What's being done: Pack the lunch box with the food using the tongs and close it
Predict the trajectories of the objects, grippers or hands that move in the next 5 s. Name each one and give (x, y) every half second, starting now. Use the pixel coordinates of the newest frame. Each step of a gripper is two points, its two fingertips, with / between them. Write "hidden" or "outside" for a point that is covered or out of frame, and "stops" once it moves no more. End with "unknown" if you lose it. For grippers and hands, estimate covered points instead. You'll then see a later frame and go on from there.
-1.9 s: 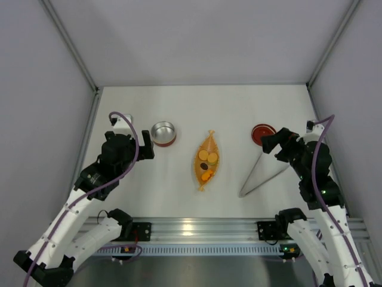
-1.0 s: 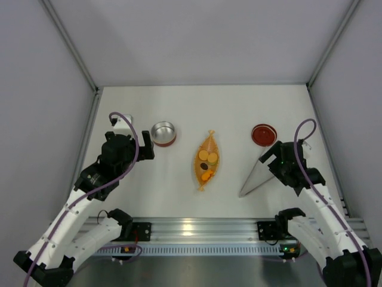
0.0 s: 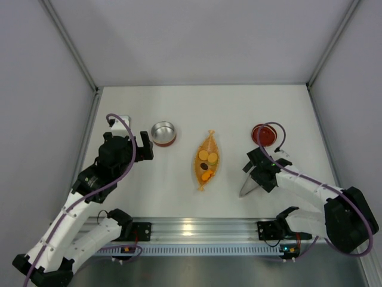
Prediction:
metal tongs: (261, 175) (258, 173) (258, 171) (246, 157) (239, 147) (238, 148) (238, 148) (238, 148) (238, 149) (240, 149) (242, 140)
robot's right gripper: (248, 172)/(263, 185) (251, 174)/(254, 177) (254, 171)/(257, 172) (244, 157)/(247, 158) (237, 151)/(240, 151) (232, 153)/(243, 153) (229, 155)/(248, 157) (229, 155)/(247, 157) (228, 154)/(242, 156) (233, 157)/(243, 158) (238, 143)/(247, 144)

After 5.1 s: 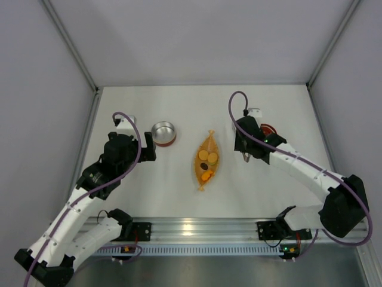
metal tongs: (242, 137) (233, 141) (228, 158) (229, 166) (229, 167) (227, 168) (225, 169) (225, 170) (222, 168) (211, 157) (181, 143)
round orange cracker: (213, 158) (213, 158) (213, 158) (213, 158) (213, 158) (213, 158) (213, 158) (212, 158) (209, 154) (197, 140) (168, 127)
robot's right gripper: (239, 144)/(247, 144) (232, 147)/(240, 146) (226, 163)/(233, 161) (227, 171)/(235, 168) (227, 172)/(236, 168) (226, 175)/(235, 171) (224, 178)/(234, 174) (225, 177)/(233, 174) (223, 174)/(229, 171) (213, 162)/(219, 159) (177, 148)/(183, 145)

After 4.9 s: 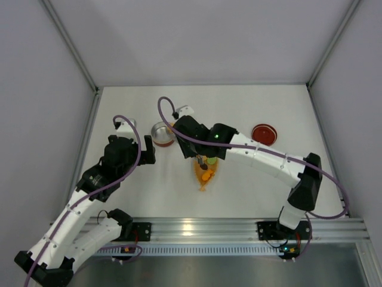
metal tongs: (184, 143) (173, 141) (174, 136) (178, 136) (183, 137) (210, 154) (218, 162) stops
round orange cracker: (171, 126) (162, 131) (163, 130) (165, 133) (166, 136) stops
robot's right gripper: (185, 150)/(192, 147) (173, 151)/(179, 147) (175, 145)/(181, 142) (171, 142)/(180, 138) (182, 144)/(191, 140) (212, 158)/(221, 155) (218, 166)/(227, 162) (218, 172)/(227, 167) (218, 170)/(226, 165) stops

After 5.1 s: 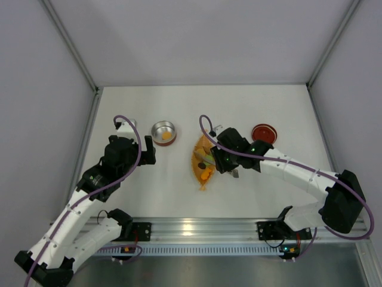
metal tongs: (215, 163) (215, 158) (205, 143) (183, 131) (176, 131) (180, 131) (196, 138) (214, 152) (217, 159) (218, 163) (222, 165)
round orange cracker: (200, 152) (200, 147) (188, 131) (168, 122) (162, 125) (158, 133) stops
robot's right gripper: (218, 167)/(224, 164) (218, 163)/(224, 160) (207, 146)/(213, 143) (183, 137)/(189, 135) (178, 138)/(184, 135) (177, 138)/(185, 134) (198, 140)/(207, 135) (217, 163)/(225, 158) (219, 168)/(227, 163) (219, 171)/(226, 166) (224, 171)/(231, 166)

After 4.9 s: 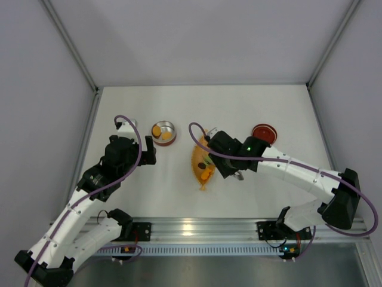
metal tongs: (222, 164) (222, 166) (222, 169) (217, 166) (215, 162) (208, 150) (190, 135) (175, 132) (177, 131) (194, 136) (210, 152)
round green cookie: (208, 160) (208, 160) (208, 160) hidden hidden hidden hidden hidden (162, 126) stops
robot's right gripper: (224, 171)/(231, 166) (225, 174)/(232, 168) (225, 176)/(231, 169) (222, 175)/(228, 168) (220, 173)/(226, 167) (215, 160)/(221, 155) (188, 140)/(194, 135) (175, 142)/(181, 138) (172, 137)/(180, 132) (184, 141)/(192, 136) (211, 159)/(219, 154)

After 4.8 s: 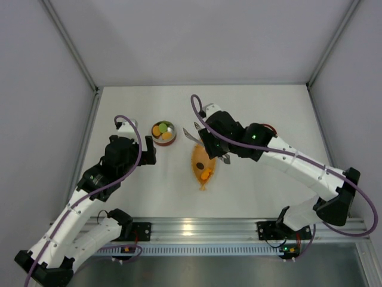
metal tongs: (207, 143) (215, 164) (215, 167) (215, 170) (215, 172) (214, 168) (212, 162) (205, 152) (189, 141) (181, 138) (175, 136)
dark chocolate cookie: (200, 166) (200, 166) (200, 166) (200, 166) (202, 164) (200, 159) (198, 151) (190, 141) (174, 132) (167, 134) (162, 136)
robot's right gripper: (207, 150)/(215, 145) (215, 170)/(223, 166) (215, 175)/(222, 171) (215, 176)/(222, 172) (216, 177)/(221, 174) (215, 173)/(220, 171) (214, 167)/(218, 165) (209, 159)/(214, 157) (183, 142)/(187, 140) (178, 141)/(183, 138) (177, 141)/(185, 137)

